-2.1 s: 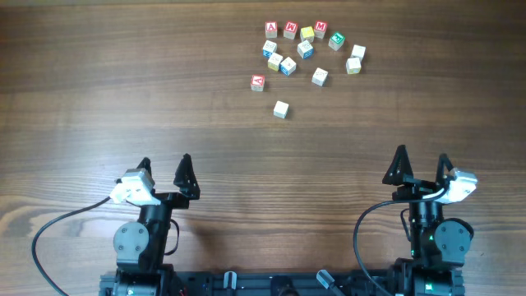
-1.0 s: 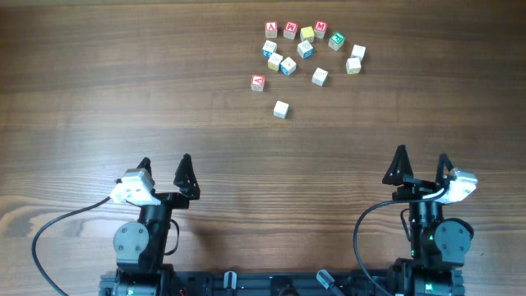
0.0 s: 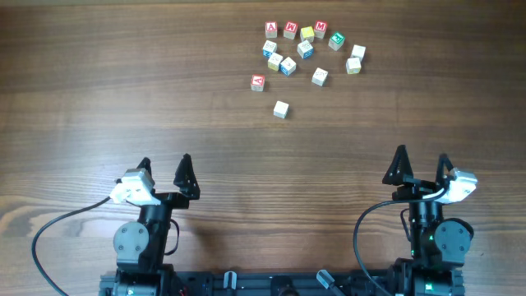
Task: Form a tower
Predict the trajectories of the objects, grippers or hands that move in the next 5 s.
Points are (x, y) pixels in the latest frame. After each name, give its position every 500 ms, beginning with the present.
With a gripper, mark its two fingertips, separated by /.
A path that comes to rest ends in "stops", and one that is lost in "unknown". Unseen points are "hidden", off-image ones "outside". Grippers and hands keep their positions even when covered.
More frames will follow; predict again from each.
red letter A block: (257, 83) (257, 83) (257, 83) (257, 83) (257, 83) (257, 83) (257, 83) hidden hidden hidden (281, 119)
robot's left gripper: (148, 159)/(186, 156) (148, 159)/(186, 156) (151, 147)/(192, 152) (162, 98)/(206, 103) (203, 41)/(243, 43) (236, 33)/(273, 39) (240, 67)/(272, 72) (248, 79)/(272, 83) (255, 83)/(263, 84) (263, 113)/(271, 113) (285, 105)/(293, 106)

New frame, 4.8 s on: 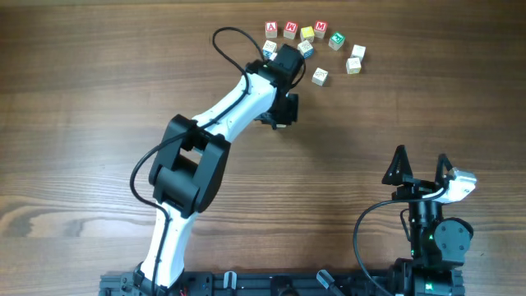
robot's left gripper: (278, 119)/(286, 119) (281, 118)/(289, 119) (279, 115)/(287, 116) (275, 114)/(288, 115) (253, 116)/(289, 121) (137, 158)/(183, 142) (100, 187)/(140, 156) stops
robot's right gripper: (400, 146)/(440, 154) (400, 146)/(440, 154) (400, 146)/(440, 154) (400, 146)/(440, 154) (400, 146)/(440, 154) (401, 146)/(438, 153) (388, 121)/(410, 127) (276, 61)/(309, 63) (273, 89)/(297, 92) (279, 97)/(290, 98) (282, 87)/(292, 88)

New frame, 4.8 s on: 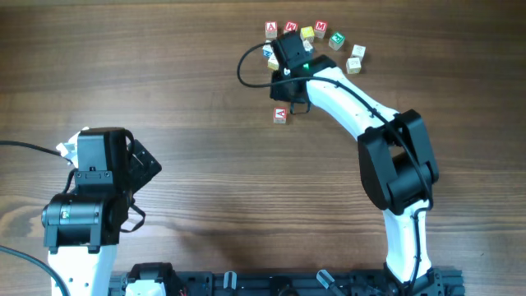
robot's right gripper: (281, 90)/(290, 91) (279, 106)/(290, 106) (273, 108)/(283, 108) (274, 107)/(284, 108) (279, 108)/(289, 108) (305, 88)/(317, 89) (280, 93)/(290, 94) (280, 105)/(289, 106) stops

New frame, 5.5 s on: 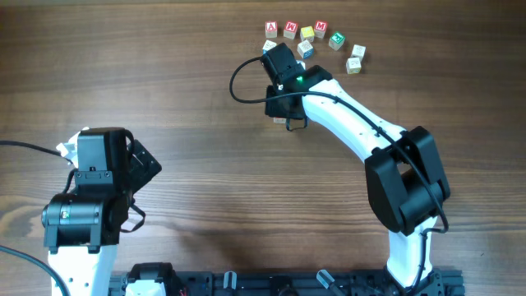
robot's right gripper: (277, 107)/(288, 108) (276, 107)/(287, 108) (276, 110)/(287, 111) (269, 111)/(294, 112) (271, 114)/(291, 115) (275, 116)/(286, 116) (264, 116)/(297, 118) (275, 56)/(310, 49) (276, 78)/(296, 64) (287, 69)/(295, 65) (274, 90)/(285, 91)

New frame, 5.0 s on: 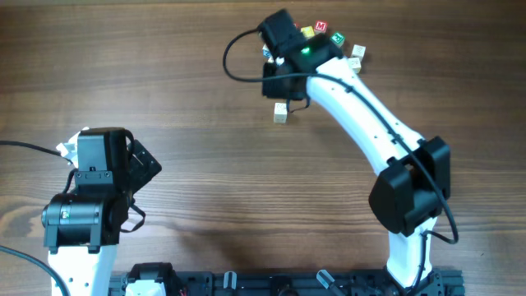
robot's right gripper: (274, 90)/(285, 91) (278, 103)/(289, 104) (277, 104)/(287, 104) (273, 106)/(289, 106) (262, 109)/(299, 111) (271, 113)/(292, 116) (264, 115)/(300, 118) (263, 117)/(296, 119) (260, 104)/(293, 107) (268, 111)/(288, 113) (272, 112)/(284, 113)

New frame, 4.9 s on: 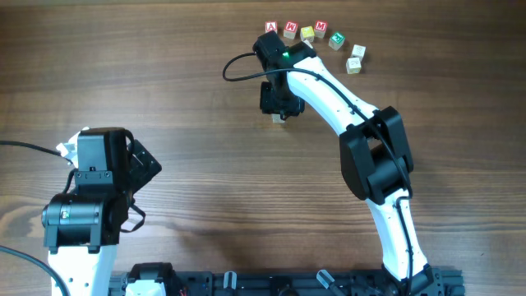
robot's right gripper: (271, 112)/(285, 113) (266, 110)/(288, 111) (273, 111)/(283, 111) (264, 109)/(298, 112) (267, 76)/(309, 73) (264, 107)/(284, 73) (275, 109)/(287, 75) (274, 122)/(283, 89) (277, 121)/(284, 94) (279, 117)/(284, 97) (280, 115)/(283, 100)

